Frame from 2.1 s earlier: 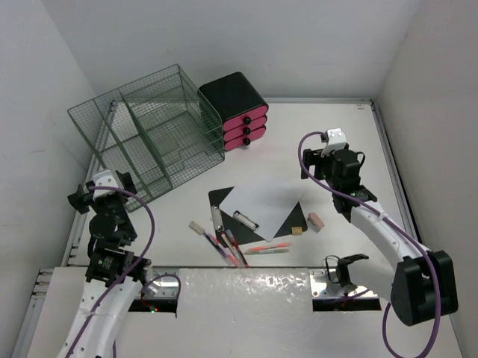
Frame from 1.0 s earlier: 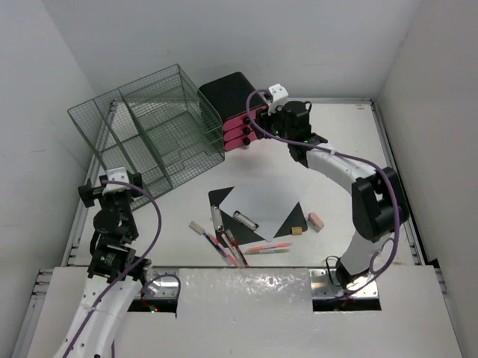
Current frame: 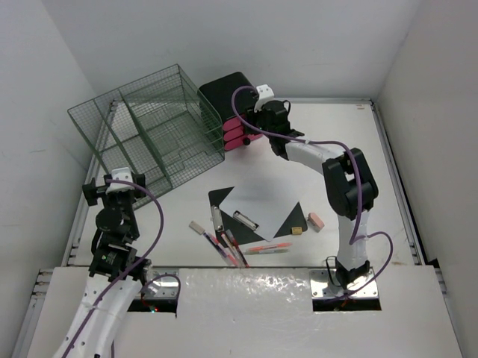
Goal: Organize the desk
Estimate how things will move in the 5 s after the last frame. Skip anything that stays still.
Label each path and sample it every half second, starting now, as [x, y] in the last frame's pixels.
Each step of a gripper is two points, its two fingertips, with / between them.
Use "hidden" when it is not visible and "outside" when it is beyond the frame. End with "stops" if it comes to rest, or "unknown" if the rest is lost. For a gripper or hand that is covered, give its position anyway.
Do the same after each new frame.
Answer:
pink drawer with black knob: [238, 108] [238, 108] [247, 123] [252, 130] stops
dark red pen: [238, 248] [238, 248] [238, 248] [238, 248] [238, 248] [238, 248] [238, 248] [239, 245] [242, 229] [238, 210] hidden
pale green highlighter: [268, 251] [268, 251] [268, 251] [268, 251] [268, 251] [268, 251] [268, 251] [273, 250] [281, 249] stops
robot's left gripper: [98, 175]/[133, 171] [102, 174]/[136, 171] [100, 146]/[137, 147] [91, 142]/[129, 140] [92, 142]/[130, 141] [96, 143]/[133, 142] [95, 144]/[131, 143] stops
robot's right gripper: [243, 121]/[252, 119] [244, 121]/[250, 120] [255, 138]/[261, 136] [253, 152]/[269, 144] [259, 163]/[267, 158] [239, 229]/[245, 220] [233, 245]/[238, 235] [235, 237]/[238, 233] [235, 230]/[235, 229] [231, 189]/[232, 188] [245, 118]/[245, 117]

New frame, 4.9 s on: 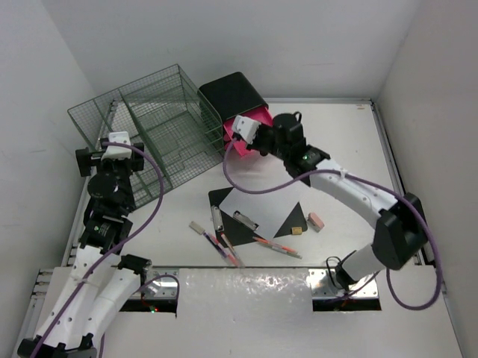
dark red pen: hidden [249, 137] [249, 139] [249, 139] [249, 139] [249, 139] [249, 139] [249, 140] [252, 141] [255, 144] [255, 145]
clear peach pen: [232, 250] [232, 250] [232, 250] [232, 250] [232, 250] [232, 250] hidden [243, 133] [251, 135] [255, 140] [256, 141]
robot's right gripper: [247, 131]/[247, 130] [244, 121]/[244, 120] [241, 128]/[247, 106] [229, 198]/[238, 183] [234, 255]/[240, 240] [234, 244]/[237, 238] [229, 234]/[230, 233] [234, 110]/[235, 109] [250, 122]/[250, 121] [246, 123]/[254, 106] [224, 222]/[231, 204]

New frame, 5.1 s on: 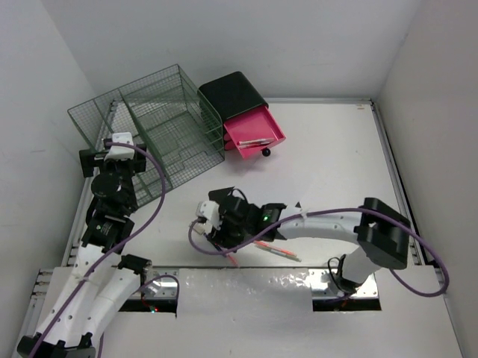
orange highlighter: [274, 248] [274, 248] [274, 248] [275, 248] [270, 249] [245, 162] [250, 132] [261, 133] stops
pale green highlighter: [279, 253] [279, 253] [279, 253] [276, 263] stops
robot's left gripper: [94, 147]/[132, 144] [93, 147]/[130, 145] [94, 147]/[131, 145] [95, 148]/[132, 146] [95, 148]/[132, 146] [95, 148]/[132, 146] [92, 149]/[130, 146] [131, 136]/[164, 152] [223, 189]/[223, 201] [238, 223]/[230, 249] [228, 239]/[225, 248]
robot's right gripper: [221, 243]/[226, 225] [250, 237]/[252, 232] [269, 243]/[273, 239] [273, 250]/[277, 245] [269, 248]/[270, 247] [236, 165]/[236, 164] [255, 122]/[256, 120] [250, 119]/[265, 100] [279, 122]/[299, 112] [284, 145]/[304, 136] [282, 147]/[302, 138]

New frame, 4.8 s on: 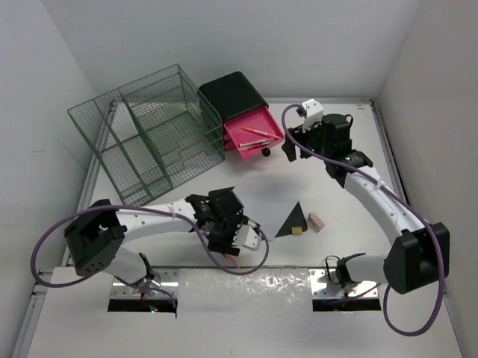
dark blue pen: [215, 245] [213, 248] [211, 250] [211, 250] [211, 250] [211, 250] [210, 252] [208, 254] hidden [237, 163] [241, 158]
pink highlighter: [223, 251] [221, 251] [220, 251] [220, 251] [220, 251] [220, 251] [222, 246] [224, 239] stops
robot's left gripper: [231, 234]/[225, 252] [228, 240]/[225, 247] [229, 228]/[225, 240] [220, 239]/[218, 245] [215, 247]/[212, 256] [214, 254]/[212, 259] [214, 255]/[212, 259] [216, 257]/[215, 258] [233, 183]/[233, 184] [236, 163]/[237, 164] [236, 162]/[237, 164]
robot's right gripper: [283, 146]/[303, 137] [282, 149]/[302, 139] [282, 149]/[302, 139] [282, 149]/[302, 140] [283, 151]/[302, 141] [284, 151]/[303, 141] [284, 151]/[304, 142] [284, 151]/[303, 142] [277, 154]/[294, 144] [242, 157]/[250, 144] [236, 155]/[241, 149]

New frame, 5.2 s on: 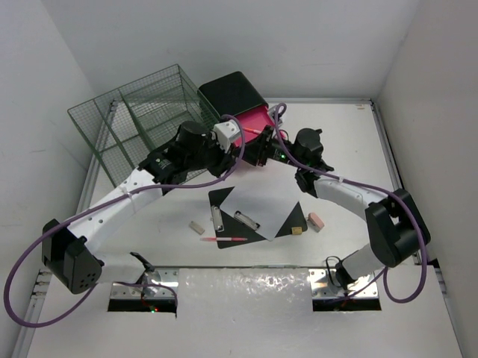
dark blue pen: [242, 157] [255, 141] [259, 119] [252, 128] [255, 132] [256, 133] [256, 133] [256, 133] [256, 133] hidden hidden
pink highlighter: [224, 239] [225, 237] [225, 238] [225, 238] [225, 238] [225, 238] [225, 238] [224, 236] [232, 186] [247, 136] [251, 138]
robot's left gripper: [235, 162]/[237, 163] [217, 146]/[237, 167] [174, 133]/[203, 151] [169, 136]/[198, 154] [168, 134]/[198, 152] [155, 131]/[186, 144] [141, 129]/[175, 139] stops
robot's right gripper: [233, 151]/[234, 149] [239, 129]/[240, 128] [255, 103]/[257, 102] [250, 125]/[257, 114] [247, 130]/[261, 113] [240, 239]/[243, 220] [226, 243]/[228, 231] [229, 240]/[229, 239] [242, 172]/[242, 171] [252, 130]/[252, 129] [251, 141]/[257, 126]

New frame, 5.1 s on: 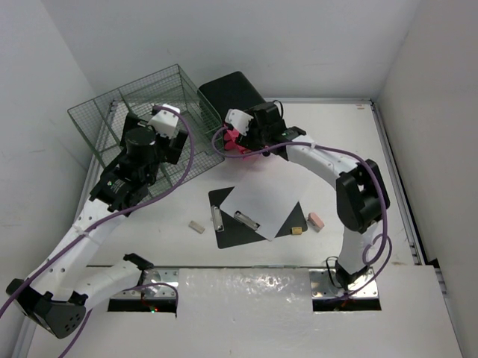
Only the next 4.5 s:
pale green highlighter: [275, 266] [275, 266] [275, 266] [275, 266] [275, 266] [254, 232] [249, 155] [250, 133] [253, 133] [254, 133]
robot's right gripper: [251, 141]/[259, 124] [238, 180]/[247, 157] [267, 270]/[269, 250] [271, 266]/[273, 253] [271, 263]/[271, 262] [253, 226]/[254, 225] [248, 112]/[249, 111] [252, 126]/[256, 120] [253, 125]/[265, 112] [263, 161]/[272, 157]

